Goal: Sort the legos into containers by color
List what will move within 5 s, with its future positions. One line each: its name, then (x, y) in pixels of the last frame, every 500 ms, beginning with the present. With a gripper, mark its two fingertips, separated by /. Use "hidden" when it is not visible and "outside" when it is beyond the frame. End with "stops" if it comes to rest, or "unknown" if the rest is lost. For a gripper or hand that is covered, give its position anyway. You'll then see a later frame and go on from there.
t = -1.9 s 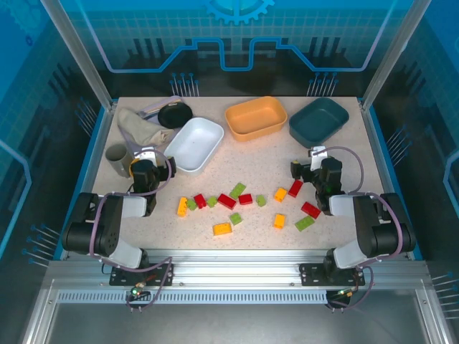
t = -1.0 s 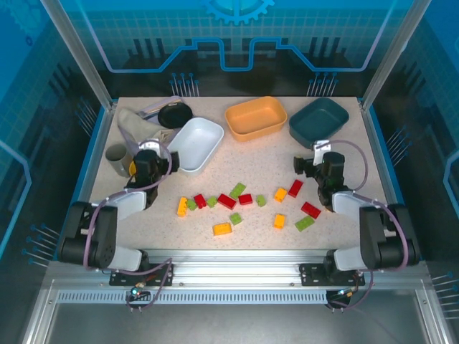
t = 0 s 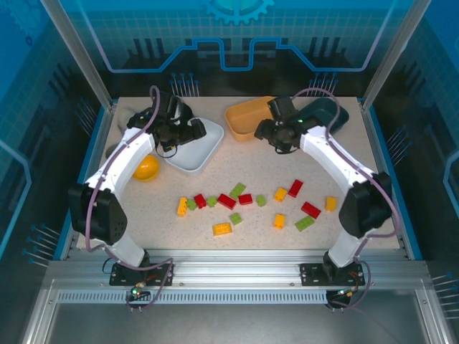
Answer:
white container: (194, 145) (194, 145) (194, 145) (192, 146) (192, 146) (196, 147) (203, 146) (209, 145) stops
orange container: (256, 118) (256, 118) (256, 118) (253, 125) (260, 137) (256, 144) (254, 148) stops
dark teal container: (318, 123) (318, 123) (318, 123) (318, 123) (318, 123) (318, 123) (318, 123) (318, 123) (318, 123) (322, 135) (306, 143)
robot's left gripper: (178, 143)/(201, 134) (189, 152)/(207, 146) (191, 154)/(208, 148) (191, 156)/(208, 149) (194, 157)/(208, 152) (205, 157)/(211, 154) (223, 144)/(228, 141) (232, 134)/(238, 130) (218, 136)/(228, 130) (211, 154)/(221, 148) (210, 154)/(219, 149)
robot's right gripper: (261, 135)/(277, 144) (257, 129)/(266, 139) (256, 131)/(262, 139) (265, 139)/(265, 139) (277, 146)/(278, 146) (270, 153)/(278, 155) (308, 135)/(320, 142) (324, 138)/(335, 146) (323, 139)/(329, 143) (335, 152)/(336, 152) (327, 161)/(328, 161)

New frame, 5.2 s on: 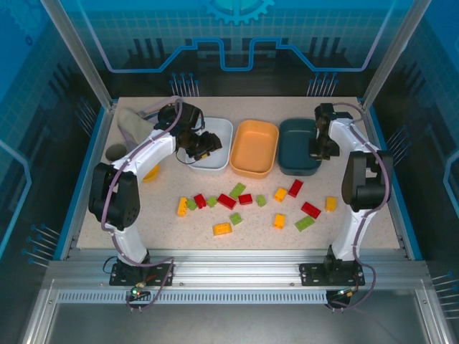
yellow lego brick: (331, 204) (331, 204) (331, 204) (331, 204) (331, 204) (311, 173) (292, 142) (290, 145) hidden hidden hidden
robot's left gripper: (209, 154)/(219, 149) (207, 159)/(217, 153) (215, 158)/(229, 151) (246, 188)/(262, 186) (252, 188)/(269, 187) (244, 183)/(262, 182) (219, 162)/(237, 154) (192, 188)/(209, 176) (193, 213)/(207, 197) (196, 211)/(205, 199) (196, 205)/(202, 199)
robot's right gripper: (320, 159)/(320, 159) (309, 151)/(314, 151) (334, 149)/(350, 156) (326, 193)/(344, 205) (323, 200)/(334, 206) (314, 176)/(321, 178) (288, 140)/(294, 142) (283, 136)/(297, 140) (245, 173)/(261, 172) (242, 182)/(256, 180) (241, 183)/(255, 181)

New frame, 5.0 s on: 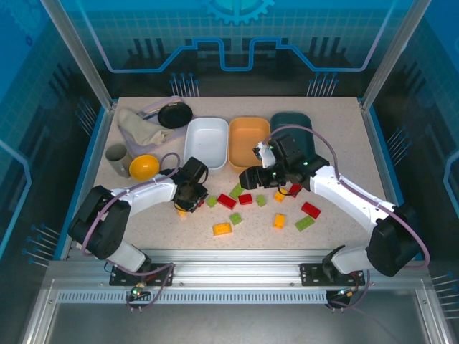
small red lego brick: (199, 201) (200, 193) (206, 147) (211, 144) (213, 145) (213, 145) (213, 145) (213, 145) hidden (213, 145) (213, 145)
long green lego brick: (304, 223) (304, 223) (304, 223) (304, 223) (304, 223) (304, 223) (304, 223) (304, 223) (279, 183) (247, 152) (247, 155)
robot's left gripper: (196, 205)/(202, 199) (198, 199)/(204, 192) (202, 152)/(208, 146) (204, 152)/(215, 146) (205, 151)/(223, 143) (226, 186)/(245, 185) (233, 191)/(252, 191) (236, 192)/(255, 193) (216, 168)/(236, 163) (183, 178)/(202, 166) (173, 194)/(192, 182)
robot's right gripper: (241, 183)/(255, 181) (240, 181)/(255, 180) (242, 164)/(257, 163) (269, 168)/(287, 170) (298, 206)/(315, 214) (301, 216)/(313, 228) (300, 218)/(308, 227) (302, 219)/(307, 225) (274, 172)/(280, 175) (244, 150)/(251, 151) (241, 149)/(255, 151)

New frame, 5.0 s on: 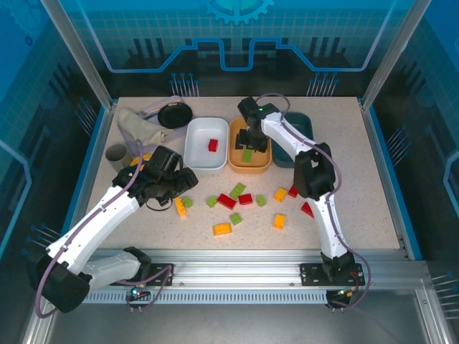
long red lego brick: (227, 201) (227, 201) (227, 201) (227, 201) (226, 200) (220, 185) (204, 146) (202, 151) (200, 154) (200, 154) hidden
robot's left gripper: (173, 194)/(192, 182) (193, 205)/(209, 191) (217, 212)/(229, 195) (222, 207)/(229, 193) (222, 206)/(226, 198) (218, 190)/(223, 183) (195, 142)/(201, 137) (196, 151)/(204, 148) (192, 148)/(209, 143) (216, 160)/(238, 157) (215, 185)/(235, 181)
robot's right gripper: (241, 149)/(255, 151) (247, 167)/(262, 165) (258, 193)/(274, 188) (260, 197)/(277, 192) (261, 197)/(277, 192) (265, 190)/(281, 187) (257, 165)/(273, 165) (253, 161)/(270, 163) (262, 167)/(280, 170) (272, 187)/(290, 196) (277, 195)/(284, 199)

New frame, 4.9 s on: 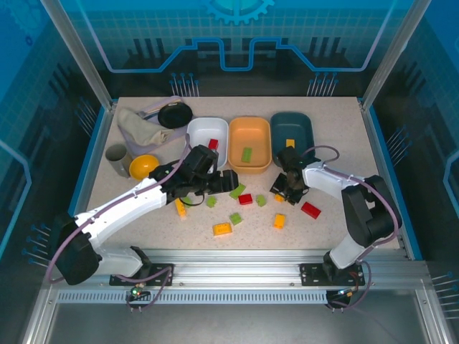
yellow lego brick: (280, 195) hidden hidden (300, 150) (302, 154) hidden (302, 154) (302, 154) hidden hidden (302, 154)
small green lego brick: (211, 201) (211, 201) (211, 201) (211, 201) (211, 201) (211, 201) (211, 201) (219, 190) (238, 162) (254, 157) (260, 161)
robot's left gripper: (214, 186)/(234, 182) (216, 182)/(236, 178) (220, 177)/(240, 173) (216, 179)/(237, 175) (200, 184)/(221, 178) (197, 199)/(215, 188) (204, 210)/(216, 195) (210, 206)/(214, 199) (231, 166)/(237, 160) (253, 158)/(261, 155) (249, 155)/(263, 147)
robot's right gripper: (276, 193)/(286, 199) (280, 174)/(287, 177) (294, 143)/(301, 145) (295, 150)/(306, 152) (288, 130)/(305, 134) (256, 193)/(272, 188) (253, 197)/(268, 191) (256, 200)/(271, 194) (273, 167)/(289, 168) (280, 150)/(295, 157) (282, 156)/(297, 162)

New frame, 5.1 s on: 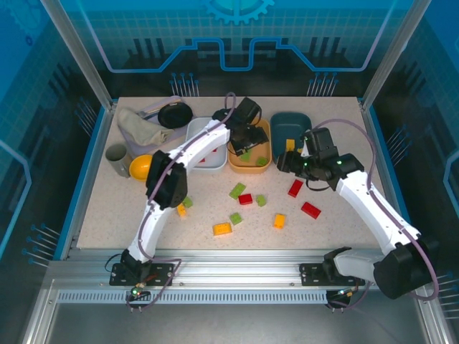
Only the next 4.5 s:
yellow lego brick: (279, 221) (280, 214) (282, 208) (283, 193) (283, 165) (281, 150) stops
robot's left gripper: (246, 151)/(262, 143) (222, 182)/(242, 178) (218, 202)/(236, 199) (224, 188)/(243, 185) (230, 176)/(249, 172) (226, 179)/(245, 173) (230, 196)/(248, 189) (236, 201)/(255, 193) (238, 206)/(253, 201) (240, 203)/(251, 200)
robot's right gripper: (281, 164)/(297, 168) (277, 212)/(296, 219) (276, 220)/(285, 224) (290, 168)/(297, 171) (281, 143)/(288, 145) (277, 148)/(289, 151) (279, 151)/(294, 154) (282, 189)/(299, 191) stops

